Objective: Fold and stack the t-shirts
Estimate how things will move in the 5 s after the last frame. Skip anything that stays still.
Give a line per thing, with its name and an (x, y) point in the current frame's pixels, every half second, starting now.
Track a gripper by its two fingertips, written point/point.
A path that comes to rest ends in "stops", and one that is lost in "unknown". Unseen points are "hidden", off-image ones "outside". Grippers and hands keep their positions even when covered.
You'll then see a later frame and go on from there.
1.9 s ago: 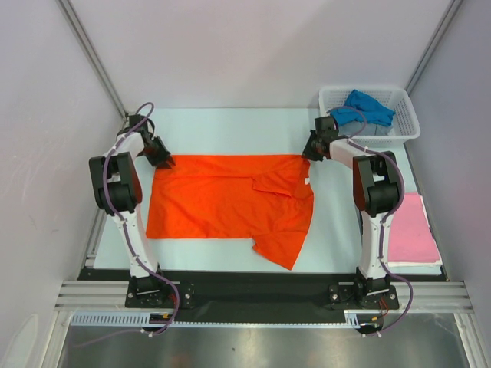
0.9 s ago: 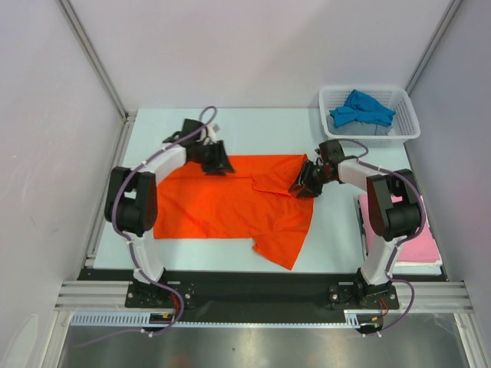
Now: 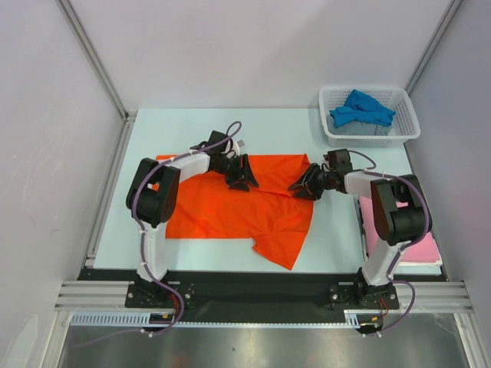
robot's left gripper: (250, 190)/(258, 187) (253, 187)/(259, 184) (256, 186)/(256, 186) (254, 183)/(254, 183) (242, 182)/(254, 179) (191, 151)/(200, 146) (185, 162)/(193, 157) (177, 166)/(186, 160) (159, 155)/(169, 151) (162, 159)/(169, 156) (164, 158)/(164, 158)
robot's right gripper: (289, 189)/(294, 195) (289, 194)/(291, 197) (290, 195)/(290, 195) (289, 198)/(289, 198) (292, 182)/(297, 185) (304, 154)/(304, 154) (304, 159)/(304, 159) (306, 160)/(308, 160) (304, 160)/(315, 161) (306, 159)/(315, 160) (308, 160)/(309, 160)

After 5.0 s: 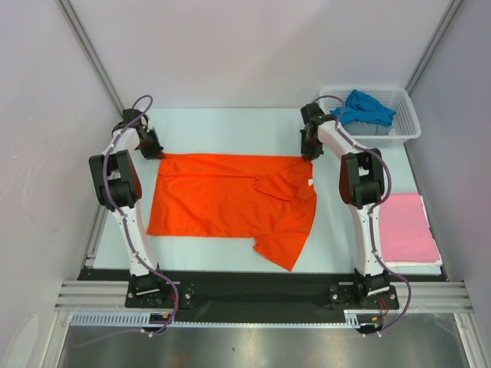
orange t-shirt: (239, 201) (232, 190) (229, 185) stops
robot's left gripper: (164, 158)/(164, 158) (154, 154)/(154, 154) (139, 158)/(154, 149) (128, 177)/(143, 166) (136, 234)/(145, 220) (139, 230)/(146, 218) (142, 225)/(146, 216) (143, 227)/(146, 219) (146, 224)/(146, 224) stops
robot's right gripper: (308, 160)/(310, 161) (299, 145)/(299, 145) (291, 134)/(304, 135) (285, 163)/(301, 165) (285, 219)/(300, 223) (283, 224)/(297, 228) (284, 230)/(295, 234) (287, 231)/(298, 236) (290, 225)/(300, 231) (290, 219)/(298, 225) (292, 220)/(295, 222)

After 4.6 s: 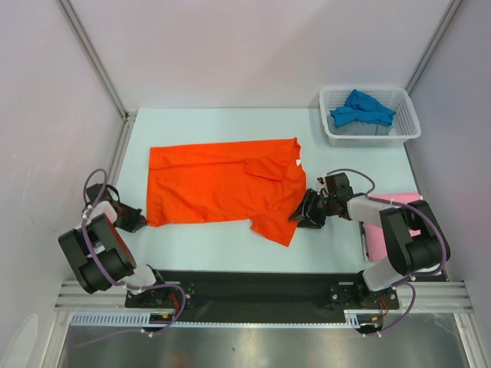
orange t-shirt: (229, 185) (229, 186) (229, 187) (228, 182) (227, 177) (226, 172) stops
robot's left gripper: (147, 223)/(147, 223) (146, 224)/(146, 224) (145, 228)/(145, 228) (140, 220)/(140, 220) (143, 200)/(143, 200) (143, 186)/(143, 186) (146, 178)/(146, 178) (149, 177)/(149, 177) (139, 182)/(150, 171) (165, 170)/(169, 167) (177, 184)/(180, 183)
robot's right gripper: (290, 219)/(298, 225) (294, 222)/(295, 222) (299, 225)/(299, 225) (298, 197)/(298, 197) (293, 173)/(293, 173) (293, 161)/(293, 161) (292, 162)/(292, 162) (294, 163)/(294, 163) (294, 156)/(299, 159) (270, 156)/(278, 158) (243, 180)/(243, 180)

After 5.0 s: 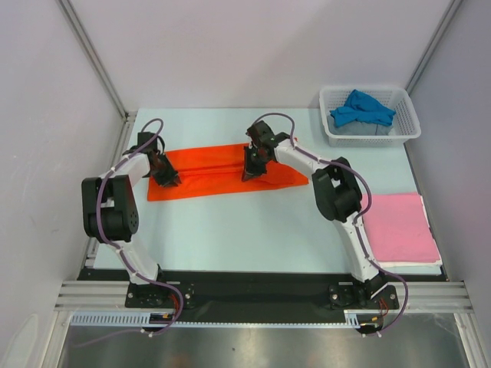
orange t-shirt: (226, 170) (226, 170) (226, 170) (226, 170) (226, 170) (226, 170) (226, 170) (226, 170) (226, 169) (224, 166) (223, 158)
robot's left gripper: (177, 184)/(180, 182) (177, 191)/(179, 189) (177, 191)/(179, 190) (181, 188)/(182, 187) (183, 187)/(185, 186) (177, 181)/(182, 178) (159, 190)/(170, 181) (153, 204)/(164, 190) (150, 206)/(161, 192) (156, 197)/(168, 187) (157, 195)/(174, 191)
robot's right gripper: (243, 180)/(244, 180) (244, 174)/(244, 174) (246, 167)/(246, 167) (249, 157)/(252, 158) (255, 173)/(255, 173) (254, 177)/(257, 179) (280, 157)/(294, 165) (294, 186)/(306, 199) (294, 176)/(300, 184) (292, 160)/(292, 160) (284, 138)/(293, 143)

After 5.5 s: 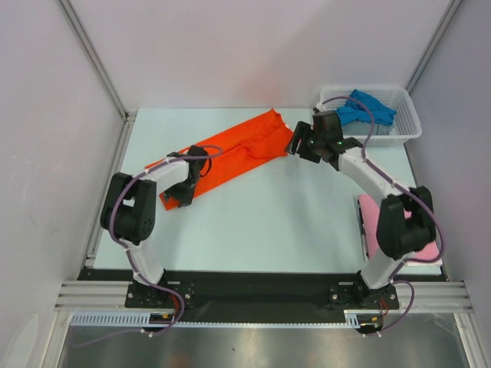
orange t-shirt: (223, 158) (224, 158) (227, 160) (242, 177) (251, 184) (257, 189) stops
robot's left gripper: (167, 202)/(178, 205) (168, 203)/(176, 206) (178, 210)/(178, 210) (241, 236)/(241, 236) (295, 246)/(307, 253) (239, 195)/(251, 196) (218, 210)/(229, 210) (220, 213)/(231, 212) (221, 214)/(232, 212) (225, 213)/(235, 212) (222, 209)/(232, 207)
robot's right gripper: (286, 150)/(300, 155) (295, 178)/(310, 182) (303, 179)/(318, 184) (311, 181)/(326, 187) (325, 182)/(340, 189) (302, 149)/(314, 155) (265, 120)/(277, 122) (260, 127)/(272, 129) (267, 131)/(275, 133) (279, 136)/(286, 142) (272, 161)/(275, 166)

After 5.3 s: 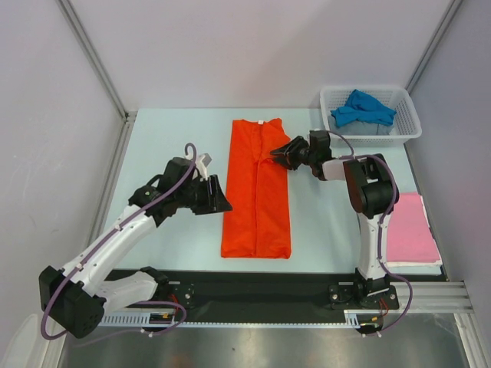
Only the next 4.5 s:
robot's left gripper: (220, 209)/(231, 207) (219, 208)/(229, 207) (216, 207)/(227, 206) (216, 207)/(226, 205) (216, 208)/(226, 206) (210, 204)/(221, 202) (213, 203)/(223, 200) (220, 170)/(230, 167) (238, 142)/(245, 142) (235, 131)/(243, 131)
robot's right gripper: (271, 153)/(273, 159) (273, 159)/(277, 166) (271, 152)/(274, 159) (258, 142)/(261, 147) (236, 148)/(242, 152) (249, 140)/(252, 143) (244, 163)/(245, 164) (247, 151)/(250, 155) (253, 146)/(258, 152) (248, 158)/(252, 164)

